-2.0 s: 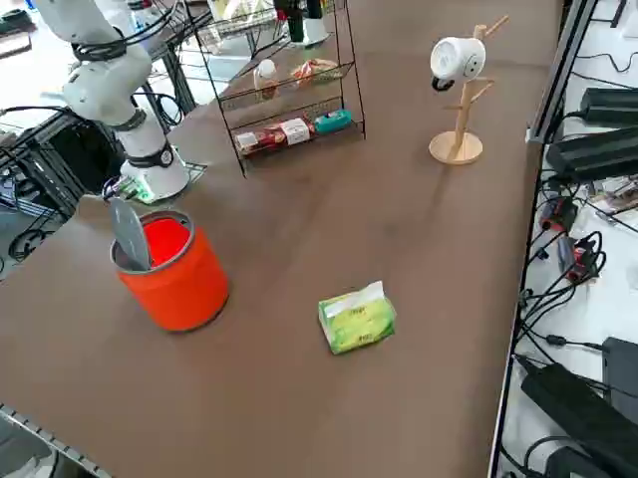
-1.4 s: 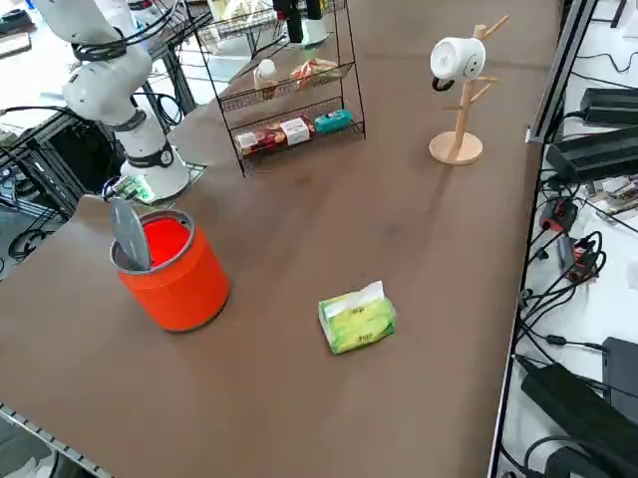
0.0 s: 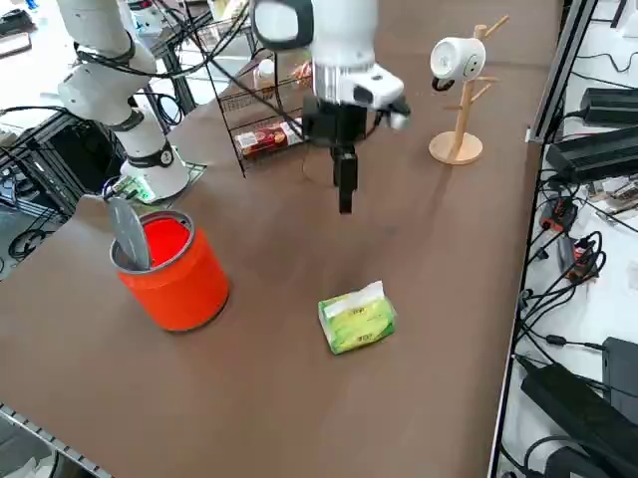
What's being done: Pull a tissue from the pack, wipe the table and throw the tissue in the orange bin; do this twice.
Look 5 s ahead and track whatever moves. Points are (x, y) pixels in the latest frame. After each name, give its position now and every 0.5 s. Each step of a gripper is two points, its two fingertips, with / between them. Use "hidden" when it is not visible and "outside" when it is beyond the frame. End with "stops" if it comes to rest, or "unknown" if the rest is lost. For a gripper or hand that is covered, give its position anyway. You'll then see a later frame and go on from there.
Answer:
white tissue: (355, 299) (355, 299) (355, 299) (355, 299) (355, 299) (356, 299) (356, 289) (351, 250) (347, 211) (338, 172) (327, 150)
gripper: (345, 213)/(339, 187) (359, 273)/(340, 247) (360, 307)/(338, 282) (360, 309)/(344, 291) (357, 306)/(349, 297) (354, 302)/(353, 302) (361, 295)/(360, 294) (359, 254)/(358, 253) (346, 183)/(346, 183) (337, 130)/(337, 129) (329, 123)/(329, 122)

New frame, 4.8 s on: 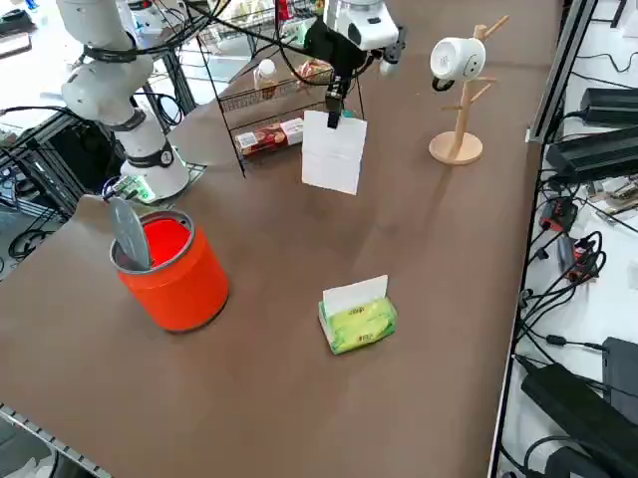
white tissue: (333, 152) (321, 148) (315, 145) (316, 143) (317, 140) (309, 148) (306, 155) (304, 163) (304, 169) (306, 171) (308, 174)
gripper: (334, 123)/(334, 123) (320, 126)/(320, 126) (318, 118)/(318, 117) (317, 115)/(317, 114) (313, 122)/(314, 122) (307, 133)/(308, 133) (300, 140)/(301, 140) (299, 149)/(300, 149) (302, 155)/(302, 155) (308, 160)/(308, 160) (317, 162)/(318, 162)

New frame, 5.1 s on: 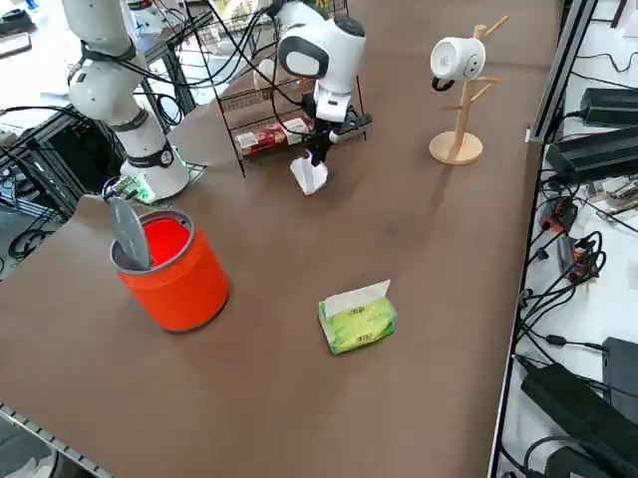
gripper: (318, 163)/(318, 163) (319, 167)/(319, 167) (324, 162)/(324, 162) (330, 154)/(331, 154) (331, 154)/(331, 154) (323, 156)/(323, 156) (313, 163)/(314, 163) (307, 169)/(307, 169) (298, 174)/(298, 174) (297, 177)/(297, 177) (296, 179)/(297, 179)

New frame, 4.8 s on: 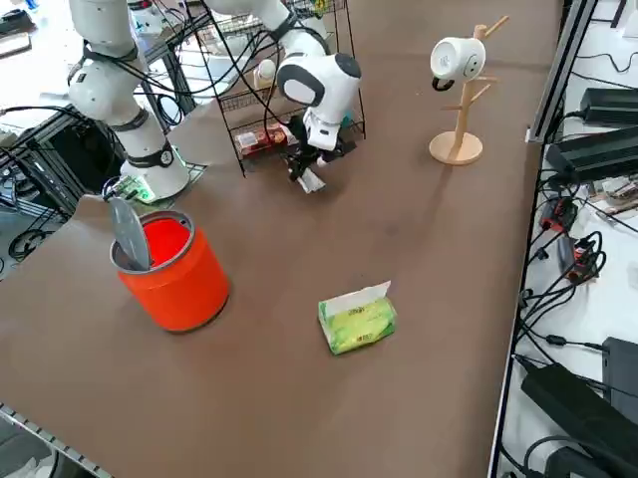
white tissue: (306, 177) (307, 176) (307, 175) (308, 174) (307, 175) (308, 177) (306, 178) (303, 177) (300, 174) (294, 166) (286, 152)
gripper: (296, 178)/(296, 178) (297, 180)/(297, 180) (307, 180)/(308, 180) (315, 178)/(316, 178) (309, 178)/(309, 178) (300, 179)/(301, 179) (295, 182)/(295, 182) (288, 187)/(289, 186) (289, 171)/(289, 171) (292, 153)/(292, 153) (282, 133)/(283, 133)

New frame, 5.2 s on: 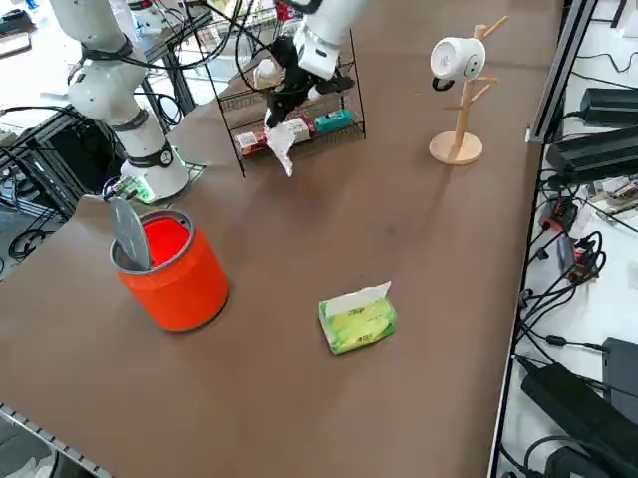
white tissue: (280, 142) (245, 154) (209, 165) (186, 180) (176, 198) (165, 217) (169, 226) (171, 230) hidden hidden hidden
gripper: (274, 125)/(275, 125) (251, 127)/(252, 127) (206, 140)/(206, 139) (142, 151)/(142, 151) (141, 168)/(141, 167) (147, 192)/(148, 192) (150, 203)/(151, 202) (152, 220)/(163, 211) (150, 220)/(175, 199) (193, 218)/(214, 194) (279, 256)/(281, 227)

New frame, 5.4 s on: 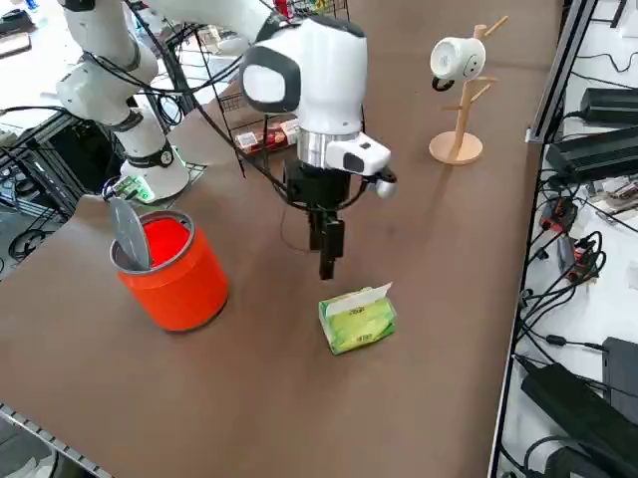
white tissue: (357, 298) (357, 298) (357, 298) (357, 298) (357, 298) (355, 293) (352, 281) (345, 244) (338, 210) (331, 187) (324, 163)
gripper: (326, 277)/(315, 249) (362, 295)/(344, 270) (371, 303)/(351, 280) (370, 309)/(354, 289) (359, 305)/(351, 296) (346, 294)/(346, 293) (344, 283)/(344, 283) (337, 233)/(337, 232) (333, 176)/(333, 176) (326, 155)/(326, 155) (318, 146)/(318, 145)

